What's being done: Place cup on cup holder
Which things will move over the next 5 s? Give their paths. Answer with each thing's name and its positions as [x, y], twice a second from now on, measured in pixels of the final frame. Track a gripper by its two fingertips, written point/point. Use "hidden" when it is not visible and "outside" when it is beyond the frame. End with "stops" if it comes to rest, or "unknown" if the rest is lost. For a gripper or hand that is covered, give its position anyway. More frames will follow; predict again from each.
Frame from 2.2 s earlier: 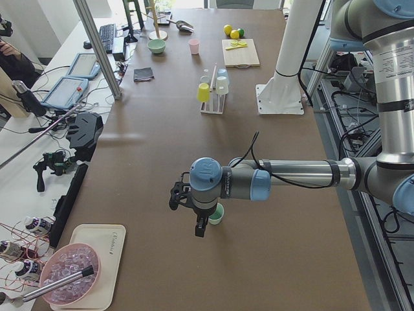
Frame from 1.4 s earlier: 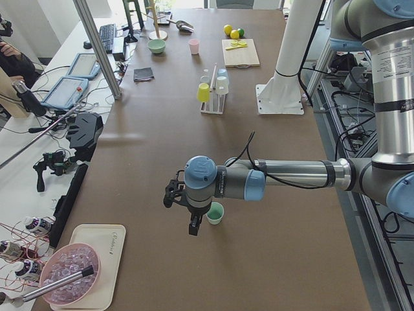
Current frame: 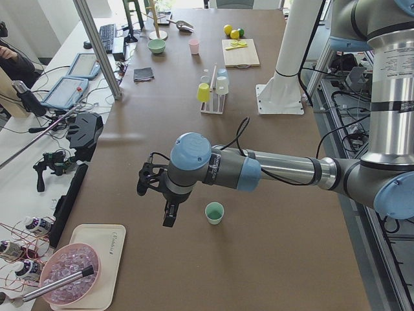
right gripper: [168, 226]/[172, 206] [161, 241]/[165, 219] [154, 255]/[158, 231] [149, 263]/[153, 237] [147, 248]/[152, 221] [145, 233]/[150, 205] [151, 222]/[155, 195] [166, 216]/[166, 192] [179, 218]/[177, 195] [191, 222]/[187, 200] [203, 226]/[197, 205]
left gripper: outside outside outside [193, 25]/[191, 21] [183, 31]/[182, 26] [173, 36]/[173, 30] [169, 41]/[169, 35] [172, 47]/[172, 40] [175, 50]/[175, 43] [178, 53]/[179, 45] [182, 56]/[182, 47]

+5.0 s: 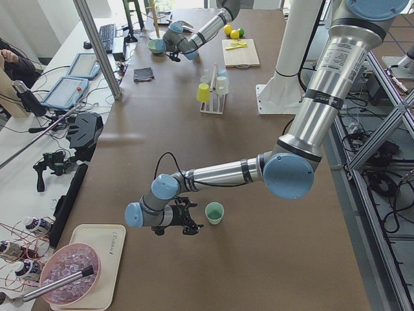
green cup: [214, 213] [214, 213] [214, 213] [214, 213] [214, 213] [216, 210] [218, 207] stops
right gripper: [202, 226]/[197, 205] [205, 226]/[199, 205] [208, 227]/[202, 206] [211, 226]/[204, 206] [213, 226]/[207, 205] [213, 221]/[208, 206] [213, 216]/[209, 207] [213, 215]/[209, 205] [214, 217]/[209, 202] [214, 218]/[209, 199] [217, 216]/[210, 198]
left gripper: [182, 56]/[182, 47] [184, 56]/[184, 47] [187, 56]/[187, 47] [189, 55]/[189, 47] [192, 54]/[191, 47] [192, 54]/[191, 47] [192, 53]/[191, 47] [192, 53]/[191, 47] [192, 52]/[191, 46] stops

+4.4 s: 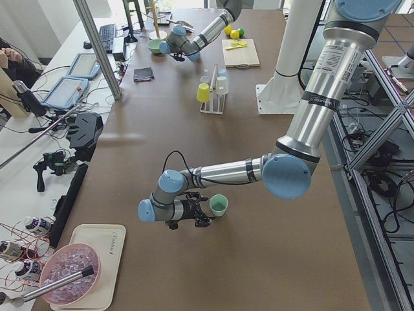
green cup: [219, 205] [219, 204] [219, 202] [220, 201] [222, 199] [223, 194] [220, 191] [215, 190] [208, 203] [199, 221] [193, 241]
pink cup: hidden hidden hidden hidden [188, 40] [184, 44] [180, 47] [176, 48] [178, 52] [181, 58] [184, 59]
right gripper: [214, 218]/[208, 199] [216, 216]/[210, 198] [218, 214]/[211, 197] [221, 212]/[214, 196] [223, 210]/[216, 195] [226, 204]/[218, 190] [223, 201]/[215, 187] [218, 200]/[210, 186] [211, 214]/[203, 197] [200, 234]/[193, 216] [192, 255]/[186, 235]
left gripper: [191, 51]/[191, 45] [191, 50]/[190, 44] [190, 48]/[189, 42] [191, 45]/[188, 39] [191, 39]/[185, 36] [188, 42]/[182, 38] [184, 45]/[177, 41] [181, 47]/[173, 43] [184, 50]/[174, 47] [187, 57]/[176, 53] [190, 58]/[180, 53]

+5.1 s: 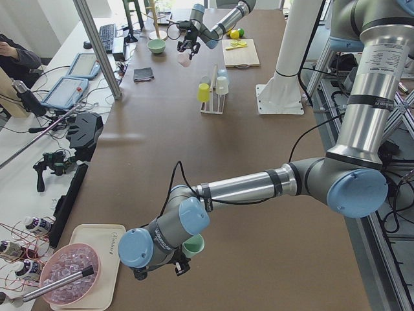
green cup: [191, 246] [172, 254] [154, 260] [150, 226] [147, 190] [145, 138] [163, 116] [187, 103] [211, 90] [220, 86] [222, 83]
pink cup: [184, 59] [189, 58] [193, 56] [194, 57] [196, 58] [199, 62] [200, 64] [201, 66] [202, 67] [203, 68] [206, 71]
right gripper: [190, 260]/[184, 240] [172, 267]/[168, 247] [155, 272]/[153, 252] [146, 237]/[151, 217] [139, 200]/[149, 180] [137, 146]/[148, 131] [155, 122]/[167, 110] [179, 109]/[192, 99] [204, 95]/[218, 88] [213, 90]/[227, 84] [215, 88]/[230, 82]
left gripper: [191, 58]/[180, 52] [195, 58]/[185, 50] [200, 58]/[190, 48] [201, 58]/[190, 48] [202, 59]/[190, 49] [206, 63]/[192, 55] [207, 65]/[193, 58] [208, 66]/[194, 60] [209, 68]/[195, 62] [211, 68]/[196, 65] [212, 68]/[197, 67]

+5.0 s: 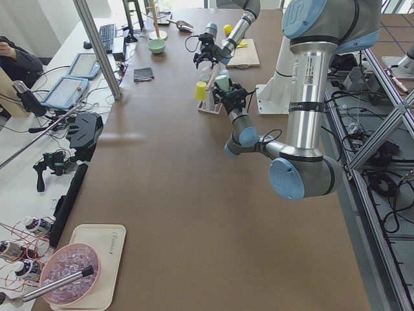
green cup: [222, 84] [222, 81] [221, 78] [218, 76] [216, 74] [217, 74] [217, 75] [217, 76] hidden hidden hidden
right gripper: [215, 88]/[230, 82] [215, 84]/[230, 79] [214, 80]/[228, 76] [212, 76]/[226, 74] [210, 72]/[224, 72] [210, 72]/[224, 72] [210, 73]/[225, 72] [210, 74]/[226, 74] [209, 77]/[228, 76] [205, 80]/[226, 78] [197, 83]/[217, 79]
left gripper: [212, 68]/[197, 67] [210, 63]/[194, 64] [203, 59]/[189, 59] [192, 54]/[182, 53] [182, 49]/[176, 47] [183, 40]/[179, 38] [187, 31]/[184, 28] [189, 25]/[188, 21] outside outside outside

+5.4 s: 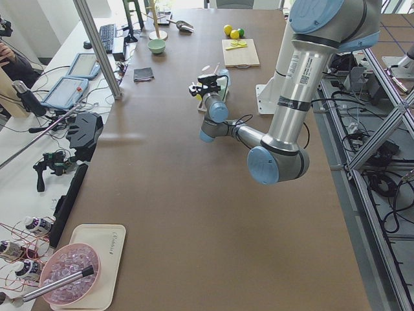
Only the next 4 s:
right gripper: [191, 86]/[210, 80] [163, 115]/[173, 104] [163, 160]/[170, 146] [166, 207]/[171, 190] [181, 232]/[183, 213] [191, 238]/[192, 219] stops

